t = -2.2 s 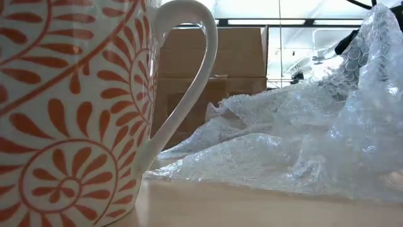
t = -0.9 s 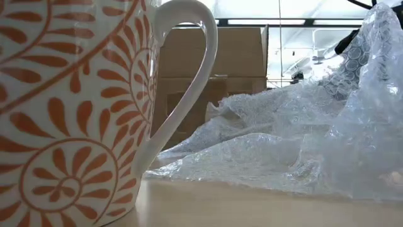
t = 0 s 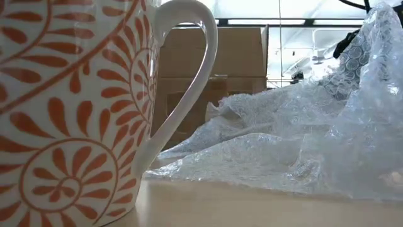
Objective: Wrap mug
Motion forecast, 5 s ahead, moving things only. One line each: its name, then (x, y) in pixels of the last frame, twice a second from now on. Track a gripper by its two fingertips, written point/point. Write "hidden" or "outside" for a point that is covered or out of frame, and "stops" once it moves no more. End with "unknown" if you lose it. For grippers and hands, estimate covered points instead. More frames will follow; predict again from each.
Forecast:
clear bubble wrap sheet: (309, 134) (309, 134) (309, 134) (307, 133) (303, 131) (301, 131) (301, 131) (301, 131) (298, 130) (295, 130) (290, 128)
right gripper: (333, 54)/(336, 59) (334, 50)/(338, 55) (334, 52)/(337, 57) (314, 48)/(317, 53) (282, 55)/(284, 59) (224, 69)/(227, 74) (178, 97)/(183, 101) (150, 132)/(156, 136) (181, 139)/(188, 142) (213, 146)/(220, 148) (242, 144)/(250, 145)

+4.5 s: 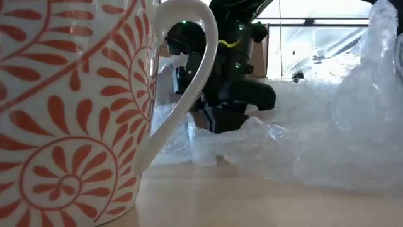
clear bubble wrap sheet: (295, 130) (290, 128) (286, 126) (286, 127) (286, 128) (283, 130) (282, 132) (281, 132) (278, 132) (271, 134) (258, 142)
right gripper: (213, 146)/(220, 148) (242, 144)/(250, 145) (259, 143)/(267, 144) (257, 142)/(265, 144) (260, 141)/(268, 142) (273, 138)/(281, 139) (278, 133)/(286, 135) (255, 130)/(262, 132) (217, 127)/(223, 130) (222, 134)/(230, 138) (285, 153)/(298, 156)

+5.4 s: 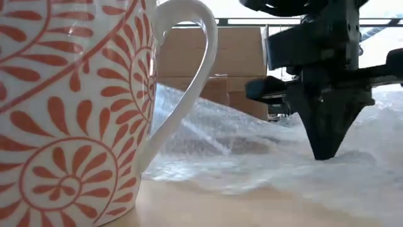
white mug with orange pattern: (77, 106) (77, 106) (77, 106) (77, 106) (77, 106) (77, 106) (77, 106) (77, 106) (77, 106) (77, 105) (94, 71)
clear bubble wrap sheet: (258, 148) (249, 149) (246, 163) (246, 163) (245, 162) (239, 161) (231, 162) (222, 163) (220, 163) (220, 163) (211, 163)
right gripper: (317, 159)/(330, 158) (291, 151)/(300, 150) (275, 156)/(283, 157) (270, 155)/(279, 157) (272, 158)/(281, 160) (266, 152)/(276, 153) (255, 138)/(262, 140) (243, 124)/(249, 126) (256, 68)/(262, 70) (290, 91)/(296, 94) (291, 102)/(298, 105)

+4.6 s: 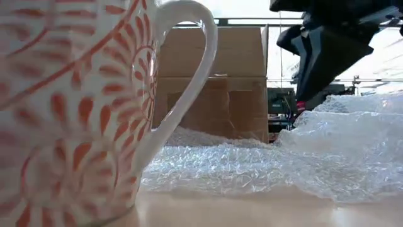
white mug with orange pattern: (77, 105) (99, 62) (120, 73) (131, 114) stops
clear bubble wrap sheet: (220, 163) (209, 163) (201, 162) (201, 163) (200, 164) (199, 165) (168, 138) (129, 104) (115, 108) (111, 114) (108, 118)
left gripper: outside outside (117, 55)/(124, 56) (123, 94)/(129, 95) (104, 91)/(110, 92) (72, 81)/(77, 80) (60, 96)/(69, 93) (54, 117)/(68, 111) (85, 58)/(93, 53) (118, 74)/(126, 70) (119, 83)/(127, 81)
right gripper: (297, 100)/(303, 103) (289, 103)/(296, 106) (282, 112)/(291, 115) (285, 122)/(293, 126) (300, 136)/(314, 141) (320, 155)/(344, 161) (266, 98)/(283, 104) (194, 22)/(199, 28) (145, 47)/(149, 54) (132, 70)/(137, 75) (160, 61)/(165, 66)

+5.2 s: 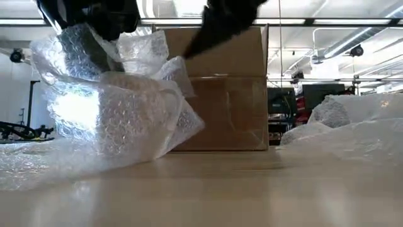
clear bubble wrap sheet: (108, 119) (107, 119) (105, 116) (104, 114) (102, 112) (102, 113) (102, 113) (103, 113) (106, 116) (104, 118) (102, 121)
left gripper: (118, 83)/(127, 81) (117, 83)/(126, 81) (113, 83)/(122, 81) (108, 83)/(118, 82) (104, 83)/(114, 82) (100, 78)/(116, 77) (97, 74)/(117, 71) (90, 53)/(112, 49) (98, 71)/(122, 68) (102, 83)/(115, 82) (102, 84)/(111, 83)
right gripper: (182, 55)/(186, 59) (154, 69)/(159, 74) (153, 70)/(157, 75) (151, 71)/(156, 75) (149, 72)/(155, 76) (151, 72)/(157, 77) (152, 73)/(159, 78) (156, 74)/(163, 79) (161, 76)/(167, 81) (132, 41)/(137, 49) (122, 66)/(128, 71)

